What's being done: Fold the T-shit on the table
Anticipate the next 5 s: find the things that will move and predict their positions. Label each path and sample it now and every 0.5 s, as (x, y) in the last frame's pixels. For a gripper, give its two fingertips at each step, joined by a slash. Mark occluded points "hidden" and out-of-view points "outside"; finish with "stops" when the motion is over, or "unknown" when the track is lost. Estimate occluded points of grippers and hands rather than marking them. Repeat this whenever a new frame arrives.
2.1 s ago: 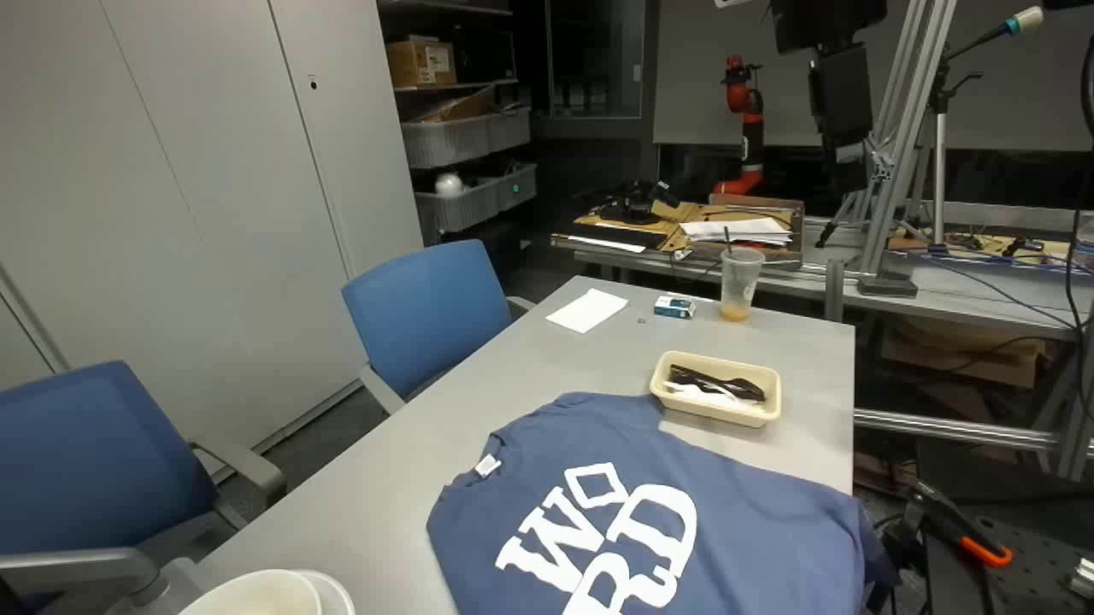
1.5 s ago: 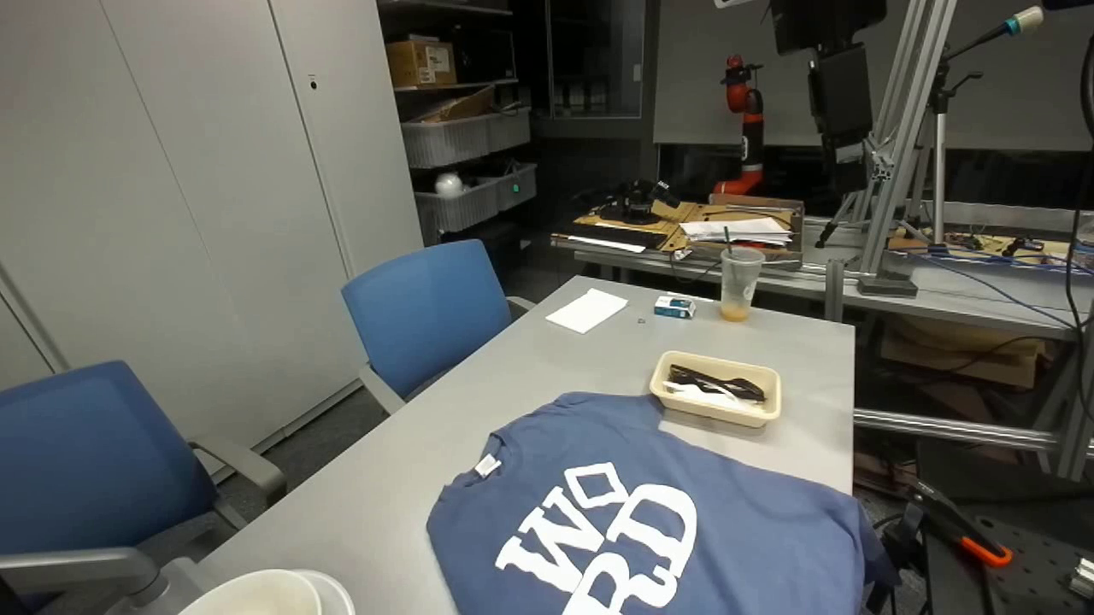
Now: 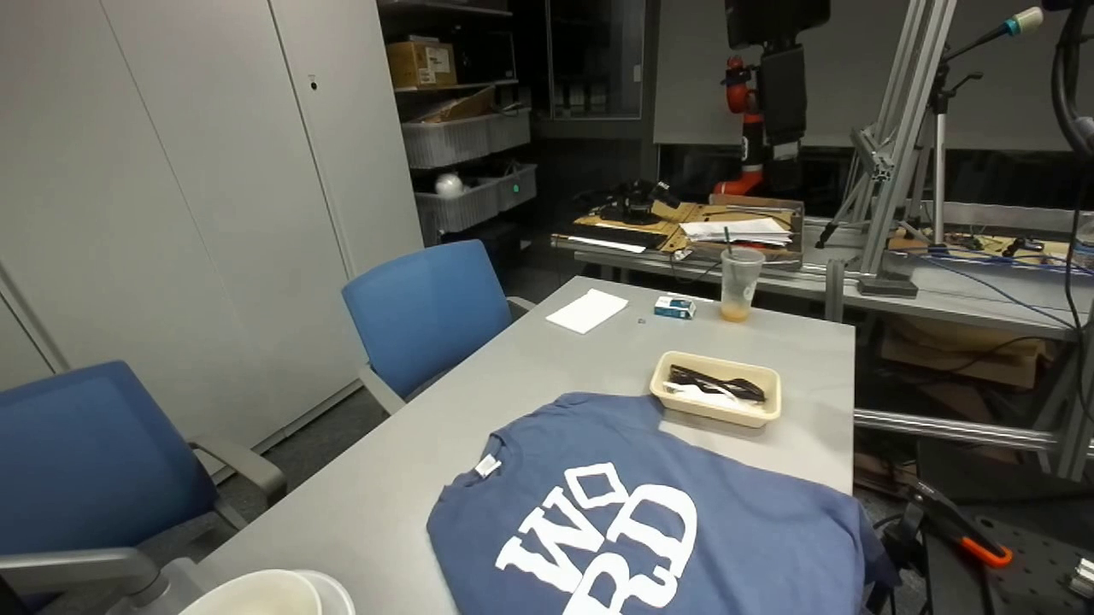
gripper: (784, 163)/(786, 184) (736, 184)/(725, 211) (680, 288)/(653, 328) (679, 328)/(651, 374) (650, 366)/(621, 412) (632, 437)/(604, 485) (628, 448)/(600, 496) (624, 487)/(597, 536) (610, 499)/(581, 546) (582, 478)/(551, 521) (560, 463)/(526, 501)

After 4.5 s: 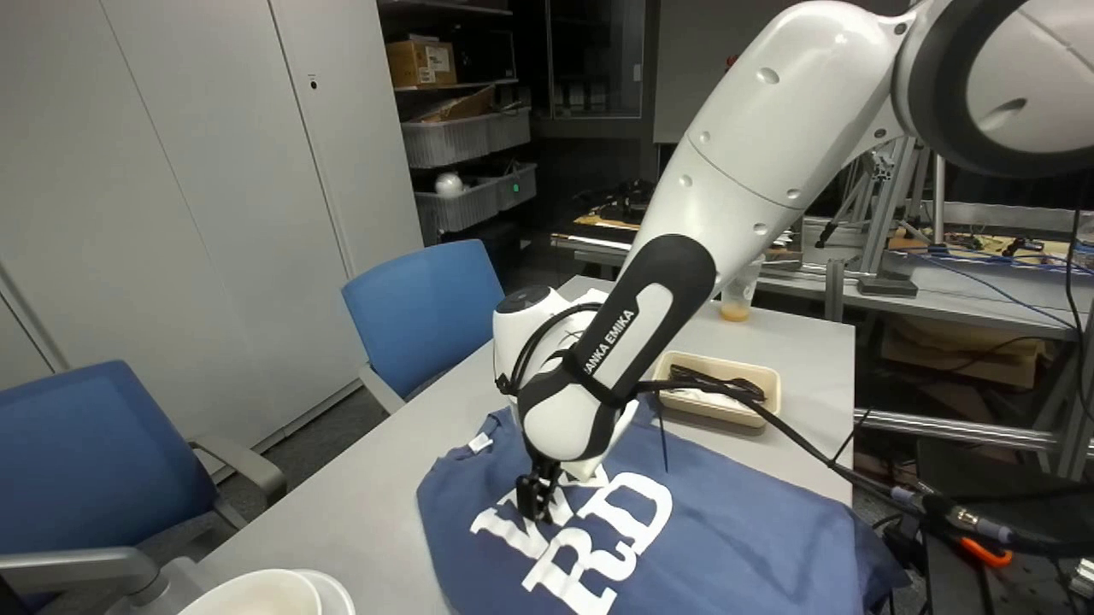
blue T-shirt with white print: (636, 531) (630, 529) (626, 526) (626, 526) (626, 526) (626, 526) (621, 525) (609, 521) stops
gripper: (580, 477)/(549, 519) (559, 462)/(525, 500) (558, 455)/(525, 492) (591, 465)/(559, 502) (586, 464)/(553, 499) (553, 456)/(519, 490) (552, 460)/(518, 494) (533, 454)/(496, 487) (528, 440)/(492, 473) (530, 438)/(493, 474) (536, 477)/(499, 522)

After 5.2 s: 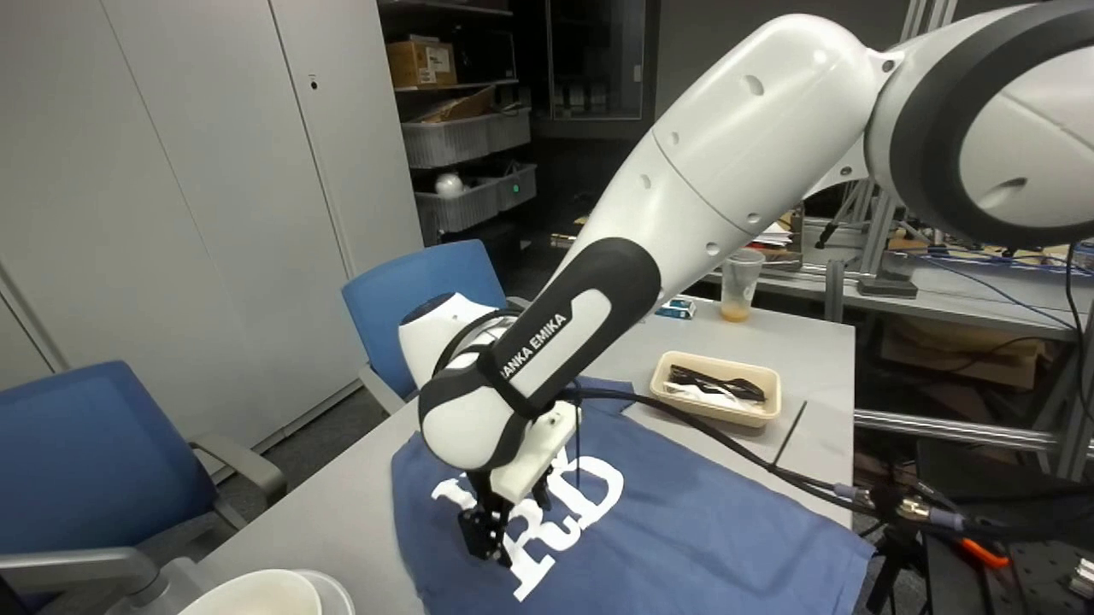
gripper: (546, 506)/(510, 557) (591, 570)/outside (655, 579)/outside (652, 581)/outside (641, 576)/outside (607, 588)/outside (604, 596)/outside (603, 597)/outside outside outside outside

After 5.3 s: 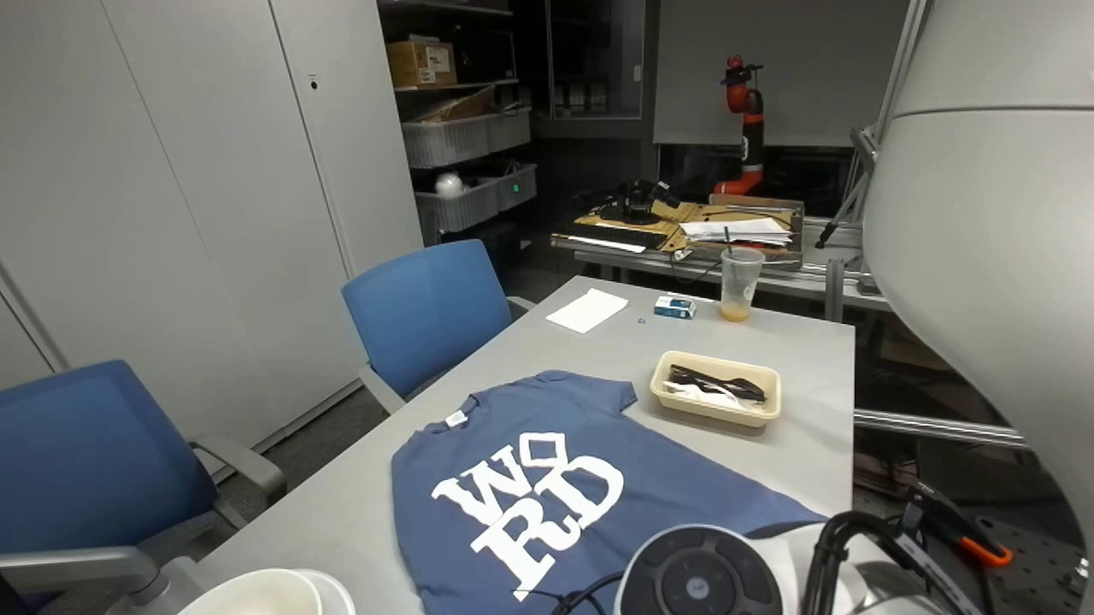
blue T-shirt with white print: (603, 518) (603, 520) (602, 521) (600, 523) (595, 523) (580, 509) (564, 511) (545, 509) stops
gripper: outside outside outside outside outside (514, 500)/(517, 510) (450, 489)/(451, 498) (418, 443)/(418, 450) (404, 438)/(402, 469) (442, 470)/(441, 544) (542, 532)/outside

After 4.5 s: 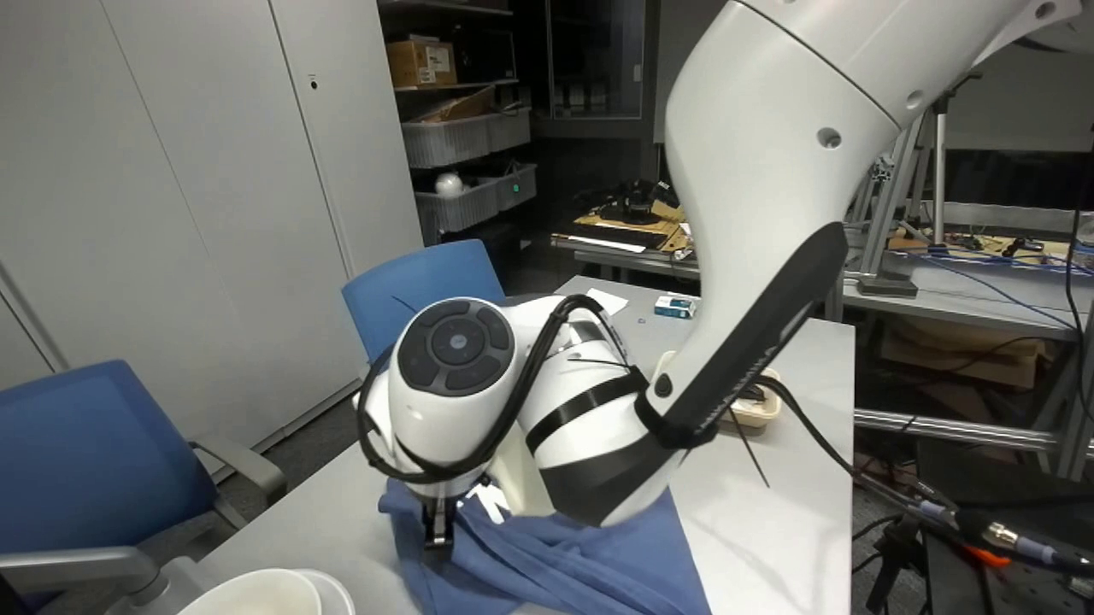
gripper: (437, 465)/(435, 536) (536, 528)/(544, 613) (633, 585)/outside (655, 589)/outside (657, 582)/outside (669, 579)/outside (678, 586)/outside (677, 592)/outside outside outside outside

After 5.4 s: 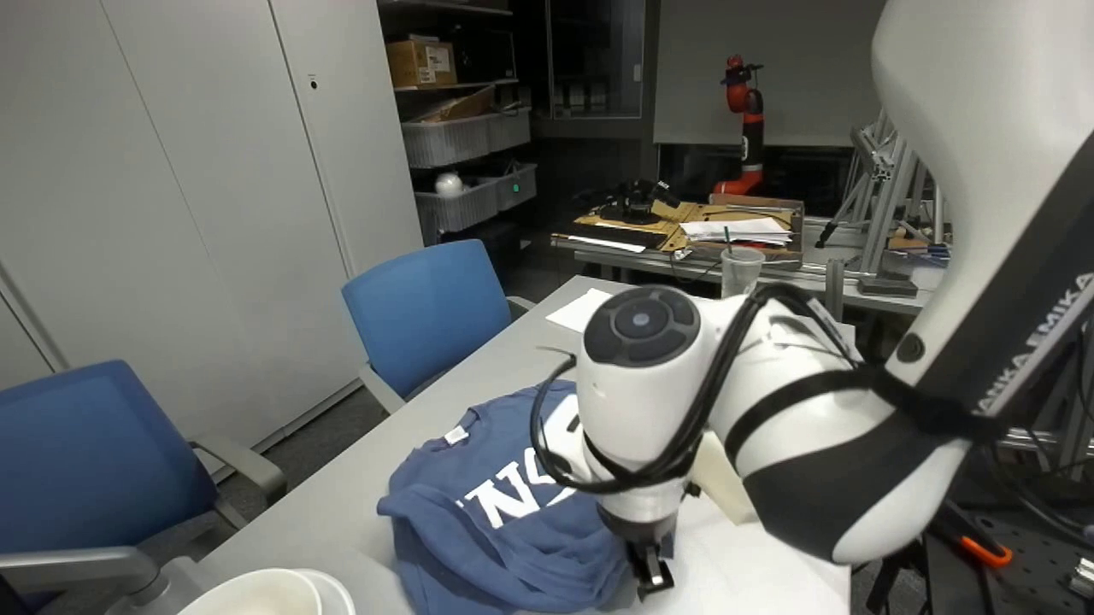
blue T-shirt with white print: (525, 502) (510, 495) (505, 494) (503, 494) (504, 494) stops
gripper: (634, 559)/(634, 559) (539, 423)/(539, 423) (513, 398)/(513, 398) (506, 412)/(506, 412) (517, 406)/(517, 406) (559, 351)/(559, 351) (548, 342)/(548, 342) (543, 331)/(537, 334) (560, 318)/(527, 332) (556, 332)/(510, 357) (538, 392)/(497, 434)

